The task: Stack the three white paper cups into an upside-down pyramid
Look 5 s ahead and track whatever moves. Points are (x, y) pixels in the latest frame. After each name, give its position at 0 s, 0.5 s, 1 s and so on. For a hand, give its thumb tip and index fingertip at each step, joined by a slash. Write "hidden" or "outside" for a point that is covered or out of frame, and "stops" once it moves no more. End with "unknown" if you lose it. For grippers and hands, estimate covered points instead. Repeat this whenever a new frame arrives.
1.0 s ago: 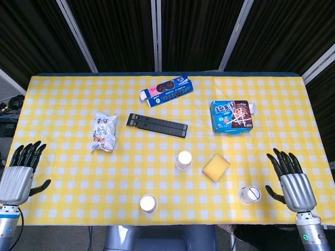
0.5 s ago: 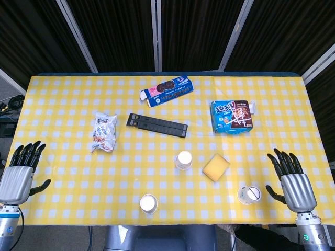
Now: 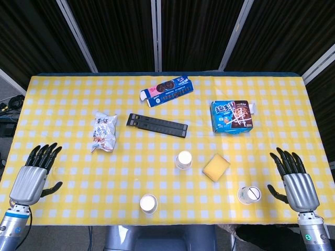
white paper cup: (149, 204) (149, 204) (149, 204) (149, 204) (149, 204) (145, 203) (143, 178) (159, 163) (169, 158) stops
left robot hand: (62, 183)/(61, 147) (98, 191)/(112, 165) (120, 199)/(138, 179) (133, 205)/(150, 188) (138, 208)/(152, 193) (135, 207)/(148, 193) (134, 182)/(145, 168) (150, 166)/(159, 152) (155, 162)/(165, 143) (140, 161)/(152, 132) (89, 174)/(97, 138)
right robot hand: (268, 185)/(270, 153) (270, 184)/(274, 152) (273, 183)/(277, 151) (278, 181)/(284, 148) (280, 180)/(288, 147) (280, 181)/(287, 147) (280, 180)/(288, 147) (283, 179)/(293, 145) (285, 178)/(294, 145) (283, 180)/(292, 147) (271, 187)/(275, 156)

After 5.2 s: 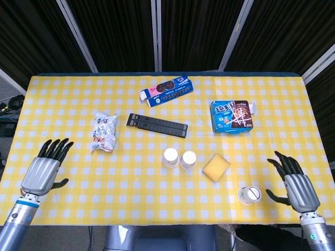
white paper cup with black line: (249, 195) (249, 195) (249, 195) (249, 195) (246, 191) (226, 164) (196, 146) (174, 151) (177, 152) (181, 156) (181, 153)
left robot hand: (68, 179)/(73, 142) (65, 182)/(70, 144) (67, 183)/(72, 145) (68, 184)/(73, 146) (68, 183)/(74, 146) (66, 181)/(71, 143) (63, 178)/(66, 140) (61, 176)/(63, 138) (61, 177)/(62, 139) stops
right robot hand: (266, 190)/(267, 159) (244, 200)/(238, 172) (244, 203)/(238, 178) (250, 204)/(246, 183) (250, 198)/(247, 182) (230, 172)/(227, 156) (200, 153)/(196, 137) (178, 157)/(173, 142) (182, 158)/(176, 143) (186, 162)/(181, 147) (187, 162)/(179, 142)

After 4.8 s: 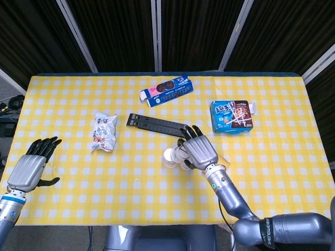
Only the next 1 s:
right robot hand: (185, 161)/(179, 146) (191, 164)/(180, 133) (224, 169)/(218, 134)

